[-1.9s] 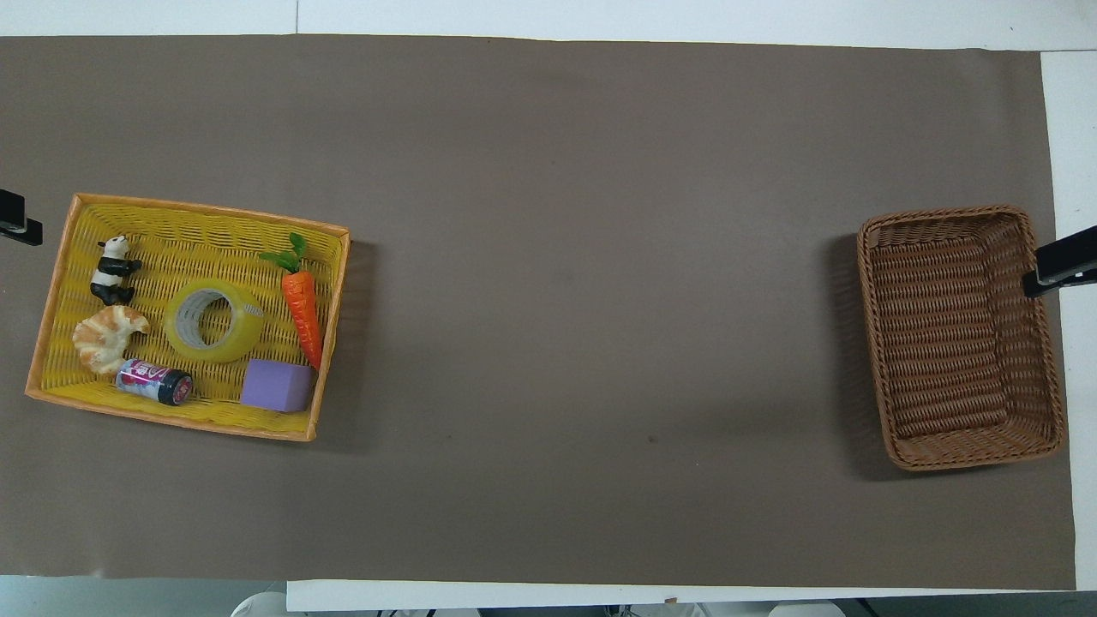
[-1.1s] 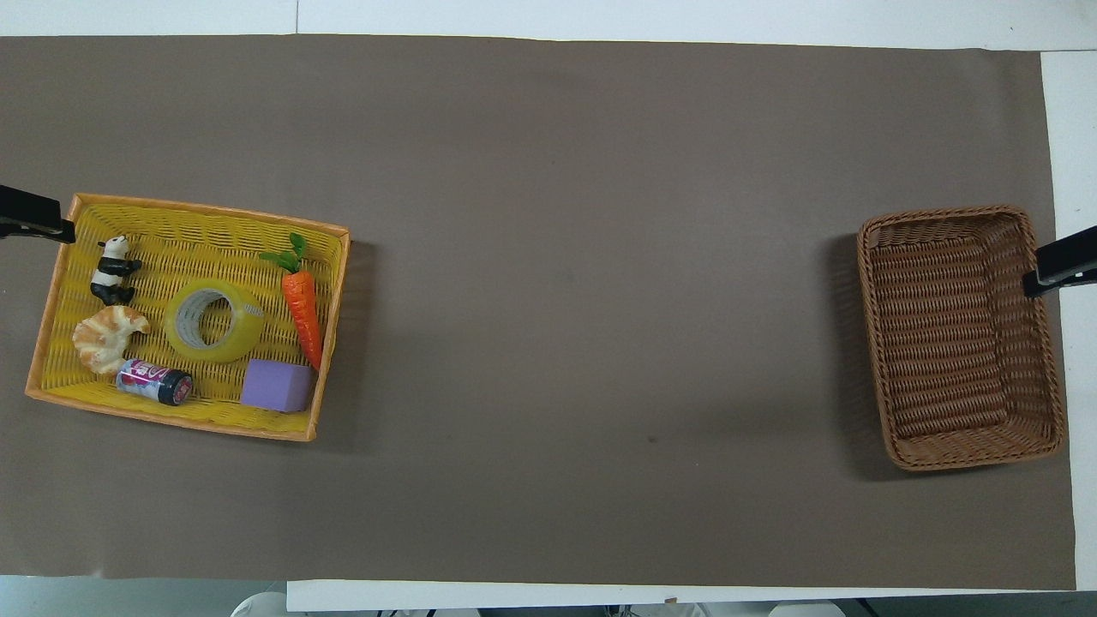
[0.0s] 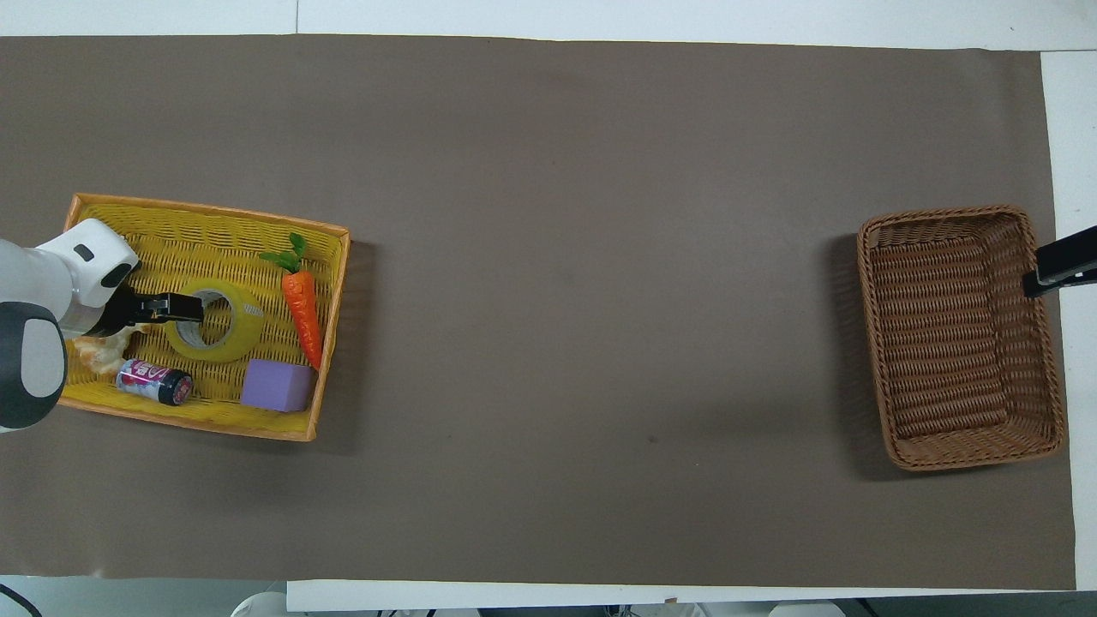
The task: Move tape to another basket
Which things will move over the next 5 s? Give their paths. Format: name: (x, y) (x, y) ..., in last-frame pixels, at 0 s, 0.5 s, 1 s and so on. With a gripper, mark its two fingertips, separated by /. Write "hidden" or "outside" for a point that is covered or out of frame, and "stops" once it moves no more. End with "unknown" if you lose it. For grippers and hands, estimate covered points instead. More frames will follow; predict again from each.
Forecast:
yellow tape roll: (213, 320) (212, 320) (196, 297) (275, 224) (439, 229) stops
robot's left gripper: (194, 313)/(131, 317) (208, 327)/(157, 330) (177, 313)/(161, 314) (248, 228)/(233, 232) (415, 238)/(399, 243) stops
robot's right gripper: outside/(1031, 286) outside/(1031, 286) outside/(1031, 286) outside/(1031, 286) outside/(1031, 286) outside/(1029, 289) (993, 265)/(933, 267) (732, 227)/(694, 210) (552, 228)/(511, 204) (516, 234)/(475, 209) (496, 238)/(453, 215)

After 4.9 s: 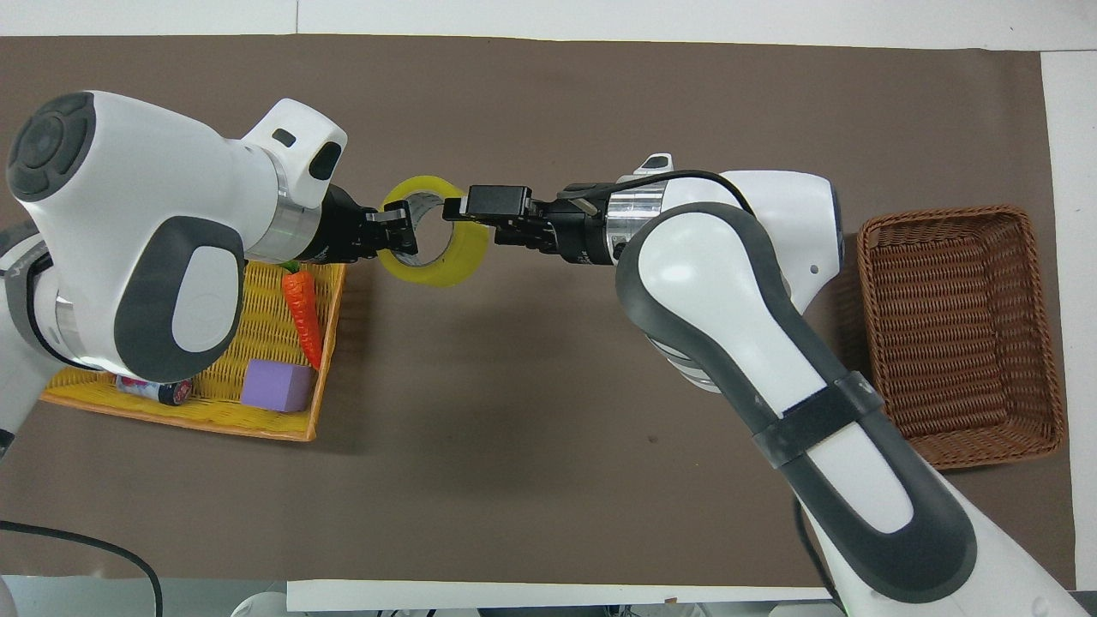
yellow tape roll: (432, 231) (430, 235) (429, 235) (437, 233) (514, 226) (727, 237) (937, 299) (956, 346) (945, 357) stops
robot's left gripper: (409, 242)/(394, 247) (408, 245)/(393, 250) (405, 245)/(390, 250) (396, 198)/(335, 220) (156, 168)/(76, 194) (3, 198)/outside outside outside outside outside (71, 253)/outside
robot's right gripper: (502, 235)/(458, 211) (486, 237)/(451, 219) (480, 236)/(454, 223) (481, 238)/(456, 224) (554, 222)/(531, 209) (783, 226)/(774, 215) (976, 298)/(971, 294) (984, 336)/(977, 338) (970, 347)/(961, 351) (1017, 331)/(994, 344) (1063, 273)/(1007, 293)

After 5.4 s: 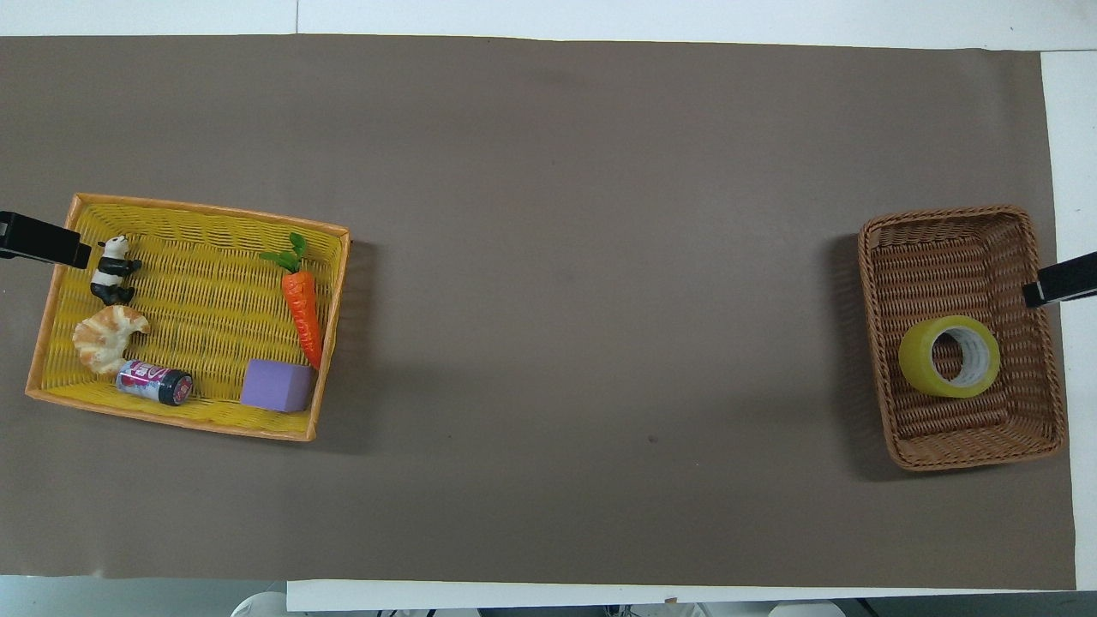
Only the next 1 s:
robot's right gripper: outside/(1030, 296) outside/(1040, 273) outside/(1053, 275)

